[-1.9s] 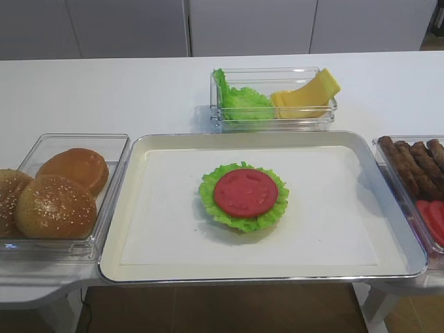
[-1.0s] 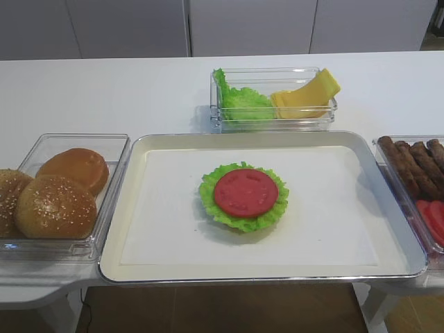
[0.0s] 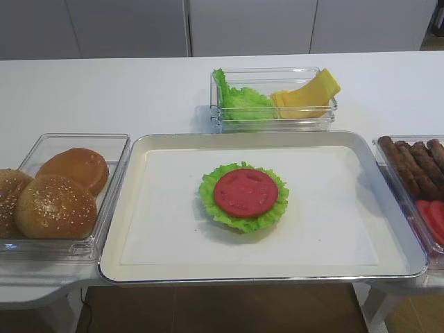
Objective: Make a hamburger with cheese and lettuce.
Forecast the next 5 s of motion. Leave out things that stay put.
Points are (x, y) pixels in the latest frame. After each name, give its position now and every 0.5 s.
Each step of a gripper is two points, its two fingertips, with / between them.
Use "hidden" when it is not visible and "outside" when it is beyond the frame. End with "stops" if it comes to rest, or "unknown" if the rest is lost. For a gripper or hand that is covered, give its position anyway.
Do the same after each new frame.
robot's right gripper: outside outside outside (443, 50)/outside (371, 127)/(404, 123) (371, 152)/(401, 145) (372, 159)/(400, 150) (376, 156)/(392, 151) (376, 157)/(392, 152) (380, 157)/(389, 154) (380, 157)/(390, 154)

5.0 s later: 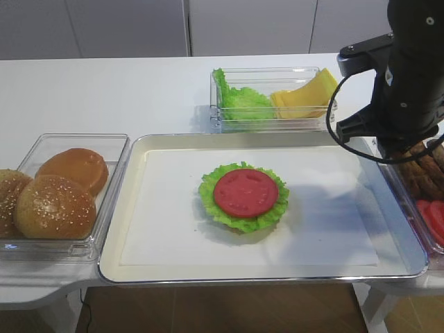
brown meat patty: (400, 169) (403, 156) (425, 116) (377, 71) (287, 132) (269, 147) (270, 161) (271, 167) stops
robot's right gripper: (380, 157)/(390, 154) (388, 140)/(397, 138) (417, 97)/(427, 95) (370, 50)/(381, 47) (274, 115)/(283, 111) (253, 135)/(261, 129) (253, 147)/(261, 142) (253, 154)/(260, 148) (258, 152)/(266, 146) (251, 154)/(259, 148) (253, 151)/(260, 146)

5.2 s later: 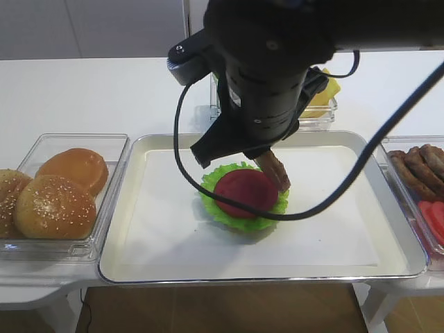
brown meat patty: (270, 166) (267, 164) (267, 164) (267, 166) (267, 168) (264, 171) (260, 174) (258, 176) (251, 185) (243, 195) (243, 195)
robot's right gripper: (252, 151)/(260, 146) (248, 150)/(255, 144) (249, 148)/(256, 142) (248, 152)/(256, 147) (248, 153)/(256, 147) (240, 160)/(261, 146) (236, 167)/(261, 149) (231, 172)/(262, 152) (227, 176)/(264, 152) (227, 176)/(264, 151) (245, 174)/(281, 151)

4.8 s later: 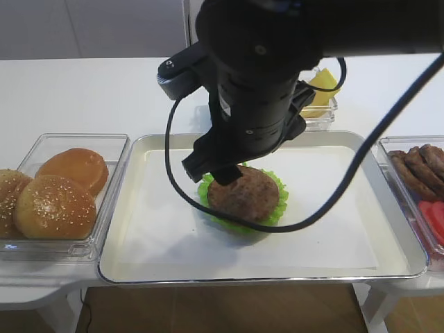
robot's right gripper: (228, 177)/(263, 150) (288, 141)/(326, 125) (397, 104)/(440, 103) outside outside outside outside outside outside outside outside

